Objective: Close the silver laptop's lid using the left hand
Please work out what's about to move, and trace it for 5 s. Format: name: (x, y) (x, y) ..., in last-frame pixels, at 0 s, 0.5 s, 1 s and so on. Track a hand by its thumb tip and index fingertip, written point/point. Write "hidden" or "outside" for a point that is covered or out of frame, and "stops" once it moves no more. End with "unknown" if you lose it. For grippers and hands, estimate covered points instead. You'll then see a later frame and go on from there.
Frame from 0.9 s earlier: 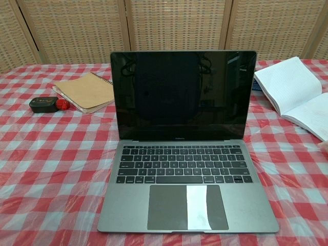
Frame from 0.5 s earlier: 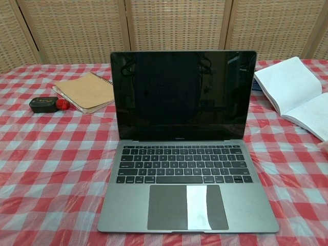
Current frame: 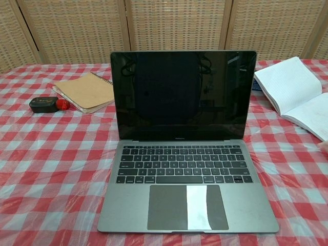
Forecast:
silver laptop: (186, 144) (186, 144) (186, 144) (186, 144) (186, 144) (186, 144) (186, 144) (186, 146) (186, 154) (187, 172) (187, 187)
five-fingered robot hand: outside outside (0, 54)/(31, 21) (49, 0)/(98, 1) (117, 0)/(154, 4) (160, 23)/(186, 37) (180, 30)/(197, 56) (188, 29)/(201, 62) (191, 42)/(203, 78) (178, 71)/(188, 110) (159, 105)/(168, 146)

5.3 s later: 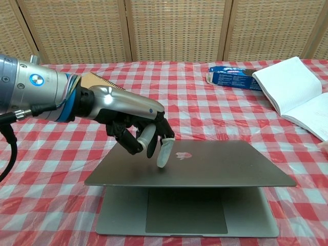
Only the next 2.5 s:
five-fingered robot hand: (152, 126)/(160, 166) (150, 147)/(157, 186) (144, 160)/(150, 199) (137, 158)/(154, 179) (92, 135)/(126, 113) (7, 118)/(39, 58)

